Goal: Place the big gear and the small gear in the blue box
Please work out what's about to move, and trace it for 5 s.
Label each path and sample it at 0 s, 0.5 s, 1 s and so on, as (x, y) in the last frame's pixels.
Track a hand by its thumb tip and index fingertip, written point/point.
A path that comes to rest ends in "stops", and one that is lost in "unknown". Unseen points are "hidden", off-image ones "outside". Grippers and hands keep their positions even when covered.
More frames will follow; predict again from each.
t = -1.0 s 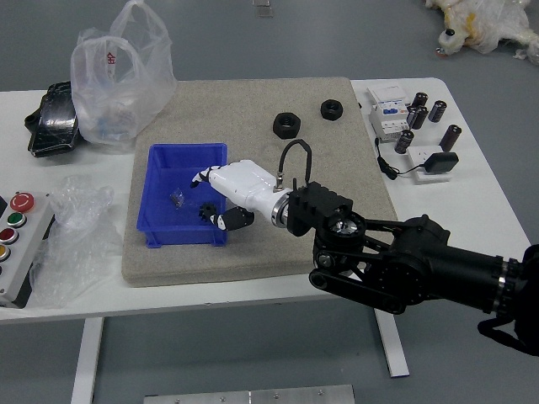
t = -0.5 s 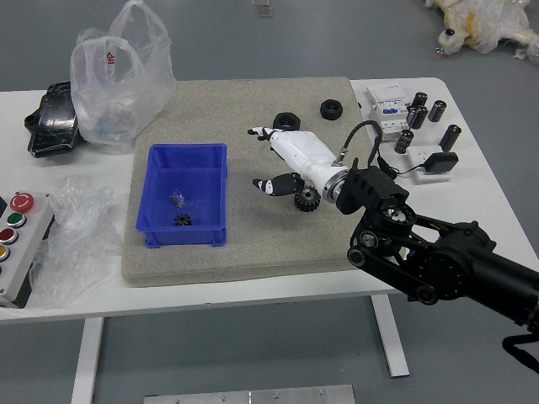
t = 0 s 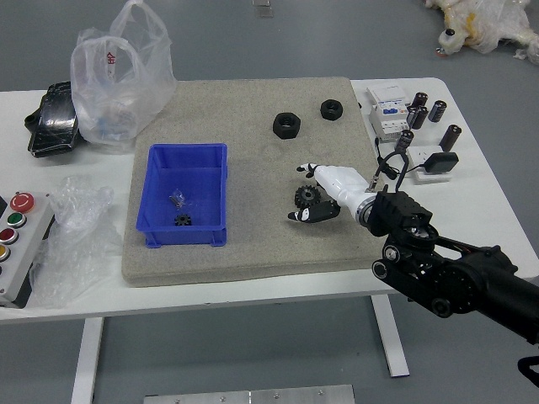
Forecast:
big black gear: (307, 199) (307, 199) (302, 187) (200, 181) (192, 205) (195, 220) stops
white five-fingered robot hand: (288, 215)/(296, 169) (300, 217)/(306, 185) (299, 201)/(298, 175) (205, 201)/(194, 167) (200, 223)/(184, 189) (205, 218)/(190, 157) (251, 133)/(264, 77) (339, 113)/(355, 78) (395, 125)/(408, 104) (395, 135)/(407, 116) (390, 137)/(398, 121)

